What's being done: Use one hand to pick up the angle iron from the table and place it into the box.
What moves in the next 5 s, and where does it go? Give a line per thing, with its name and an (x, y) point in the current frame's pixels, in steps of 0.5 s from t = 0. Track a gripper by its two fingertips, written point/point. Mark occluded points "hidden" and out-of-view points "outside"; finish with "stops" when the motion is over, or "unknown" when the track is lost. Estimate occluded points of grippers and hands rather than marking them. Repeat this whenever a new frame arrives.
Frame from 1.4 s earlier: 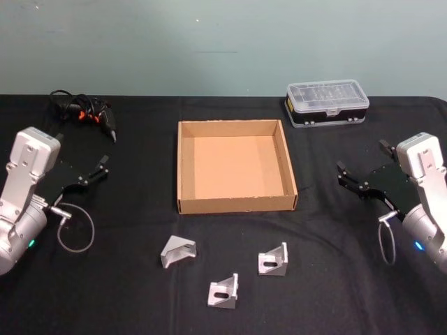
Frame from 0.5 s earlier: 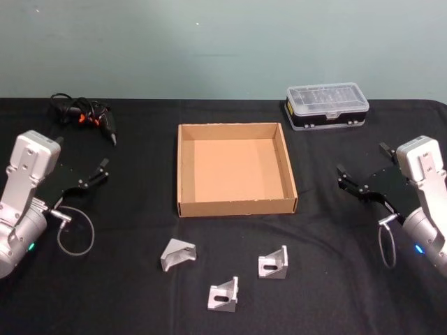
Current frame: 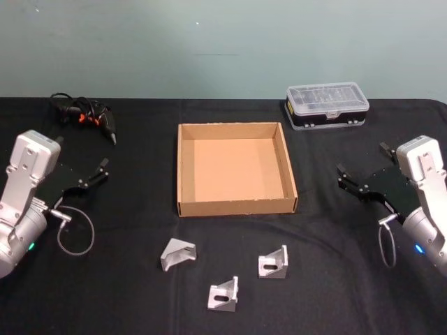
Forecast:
silver angle bracket: (274, 261) (274, 261) (274, 261) (274, 261) (274, 261) (274, 261) (274, 261) (274, 261) (274, 261) (275, 236) (288, 173)
robot's right gripper: (342, 166)/(381, 145) (344, 160)/(384, 139) (350, 156)/(386, 125) (327, 209)/(347, 168) (296, 266)/(302, 219) (286, 282)/(288, 236) (284, 286)/(285, 240) (280, 286)/(282, 241) (281, 272)/(283, 247) (282, 255)/(285, 235) (300, 175)/(310, 157)

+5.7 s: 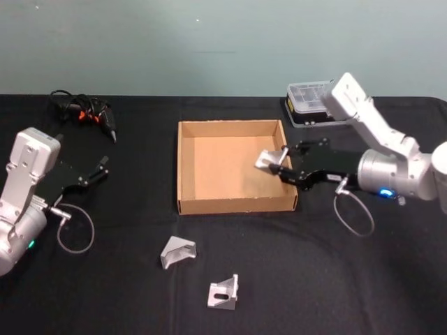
silver angle bracket: (271, 161) (267, 172) (261, 176) (256, 181) stops
robot's right gripper: (275, 167)/(285, 152) (272, 176)/(281, 162) (266, 180)/(277, 162) (269, 177)/(291, 146) (278, 182)/(303, 146) (268, 235)/(286, 191) (239, 287)/(251, 237) (231, 315)/(239, 263) (231, 317)/(239, 267) (229, 307)/(236, 272) (229, 302)/(234, 280)

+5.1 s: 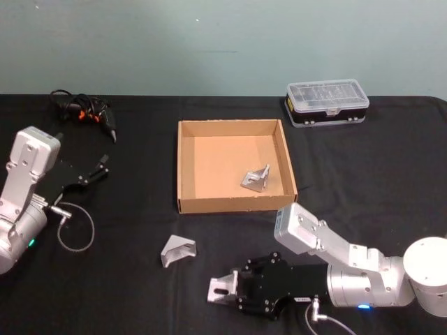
silver angle bracket: (223, 289) (242, 235) (261, 181) (281, 128) (268, 131) (259, 142) (260, 157) stops
robot's right gripper: (230, 300)/(235, 278) (258, 233)/(267, 213) (288, 161)/(300, 145) (282, 135)/(294, 122) (268, 134)/(279, 122) (260, 145)/(270, 132) (258, 153)/(273, 134) (260, 145)/(285, 118) (251, 168)/(275, 133) (227, 213)/(247, 172) (199, 248)/(217, 206)

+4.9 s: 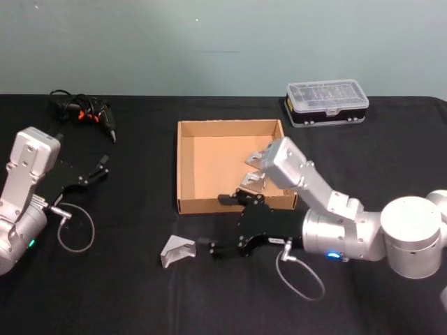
silver angle bracket: (177, 251) (177, 251) (177, 251) (177, 251) (177, 251) (184, 240) (201, 212) (241, 167) (245, 148) (237, 144) (229, 151)
robot's right gripper: (203, 244)/(221, 202) (187, 265)/(203, 223) (181, 271)/(198, 230) (179, 266)/(192, 233) (183, 256)/(189, 241) (187, 247)/(189, 244) (214, 212)/(216, 208) (257, 168)/(259, 165) (255, 148)/(257, 145) (246, 143)/(248, 140) (238, 149)/(240, 147)

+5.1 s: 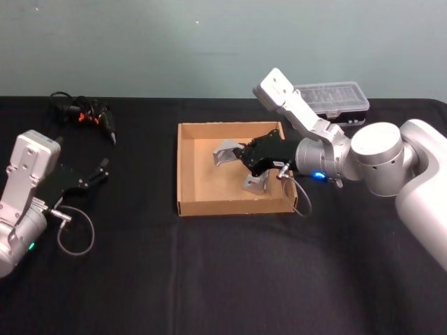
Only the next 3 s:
silver angle bracket: (228, 152) (227, 156) (232, 171) (233, 174) stops
robot's right gripper: (238, 150)/(239, 148) (237, 156)/(239, 154) (235, 163)/(239, 158) (231, 168)/(245, 149) (237, 152)/(264, 121) (276, 148)/(309, 120) (302, 151)/(339, 126)

